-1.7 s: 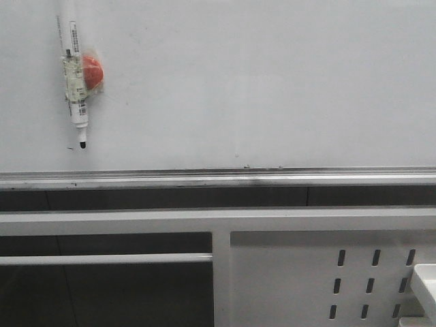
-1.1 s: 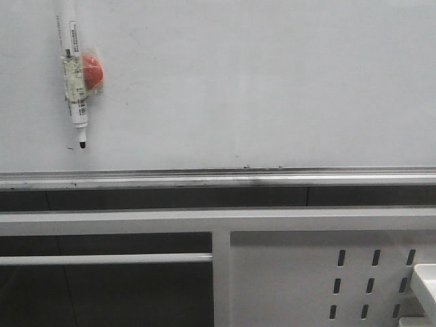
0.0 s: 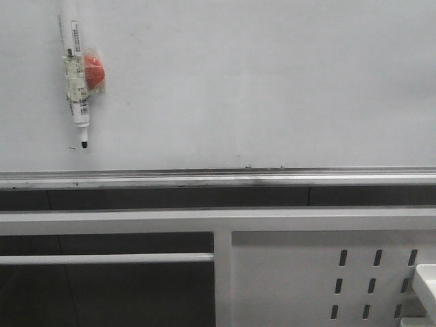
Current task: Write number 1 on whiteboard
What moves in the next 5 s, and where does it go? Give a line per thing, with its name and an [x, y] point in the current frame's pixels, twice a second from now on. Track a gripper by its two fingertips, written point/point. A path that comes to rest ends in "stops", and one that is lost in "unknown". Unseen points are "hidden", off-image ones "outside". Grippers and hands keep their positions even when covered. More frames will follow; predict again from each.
white marker with taped red magnet: [76, 69] [76, 69] [76, 69] [76, 69] [76, 69] [85, 69] [94, 69] [114, 74] [181, 102] [225, 113] [235, 99]
left gripper: outside outside outside outside [50, 114]/[20, 104] [75, 134]/[58, 113] [101, 153]/[95, 122] [128, 170]/[130, 132] [166, 178]/[158, 146] [197, 178]/[179, 146] [215, 168]/[192, 127]
right gripper: outside outside outside outside outside outside outside outside outside [324, 101]/[324, 40] [300, 88]/[300, 37]

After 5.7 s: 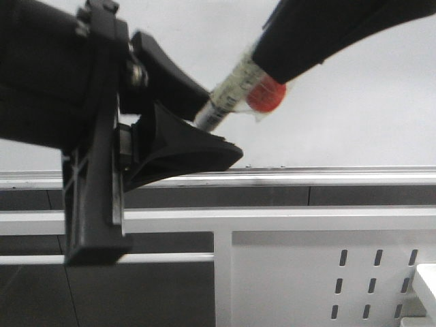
white marker with taped red magnet: [250, 79] hidden hidden hidden [294, 53] [286, 121] [278, 97] [241, 71] [180, 63] [118, 55] [55, 46]
left gripper: [241, 153]/[210, 101] outside outside outside outside outside [183, 111]/[148, 53] [210, 123]/[174, 67] [185, 132]/[166, 79] [114, 133]/[121, 83] [44, 134]/[77, 87]
right gripper: [266, 71]/[267, 34] outside outside outside [295, 106]/[315, 76] [294, 120]/[309, 94] [290, 88]/[297, 67] [252, 60]/[257, 40] outside outside outside

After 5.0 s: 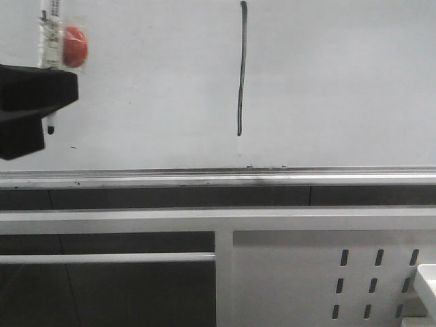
white marker with taped red magnet: [55, 46] [71, 59] [87, 71] [90, 73] [73, 59] [61, 49] [65, 50] stops
left gripper: [44, 134]/[77, 87] [80, 134]/[94, 99] [117, 135]/[110, 110] [133, 127]/[114, 111] [119, 108]/[98, 95] [105, 94]/[85, 82] [93, 98]/[86, 82] [46, 76]/[61, 61] outside outside outside

